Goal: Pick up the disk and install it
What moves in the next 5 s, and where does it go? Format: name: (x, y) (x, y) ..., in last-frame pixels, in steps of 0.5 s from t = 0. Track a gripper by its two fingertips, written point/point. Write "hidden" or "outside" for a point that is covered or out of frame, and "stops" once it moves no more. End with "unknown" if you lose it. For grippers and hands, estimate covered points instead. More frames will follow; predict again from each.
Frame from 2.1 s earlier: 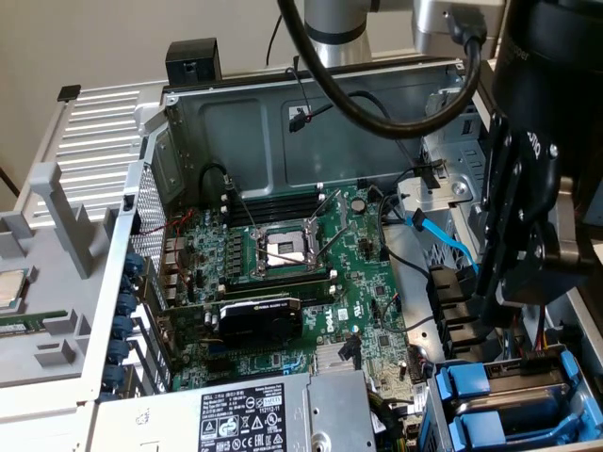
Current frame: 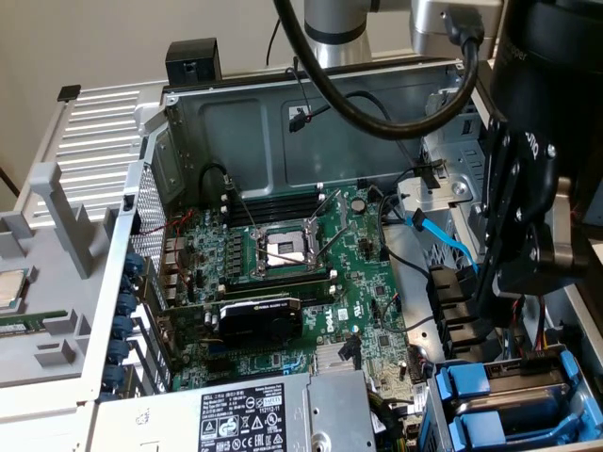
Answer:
black two-finger gripper: (494, 324)/(480, 299) (493, 323)/(479, 299) (493, 322)/(478, 299) (492, 321)/(478, 299) (492, 323)/(478, 301) (493, 326)/(479, 304) (493, 325)/(479, 304) (493, 326)/(480, 306) (494, 329)/(481, 310) (496, 331)/(482, 314) (499, 331)/(486, 313)

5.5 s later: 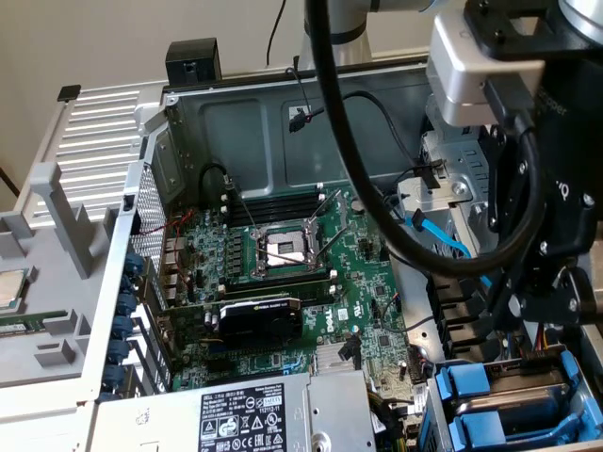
black two-finger gripper: (502, 331)/(490, 312) (504, 336)/(491, 318) (504, 341)/(492, 323) (504, 346)/(492, 328) (505, 352)/(493, 332) (505, 355)/(493, 335) (506, 357)/(493, 337) (506, 359)/(494, 338) (505, 361)/(493, 340) stops

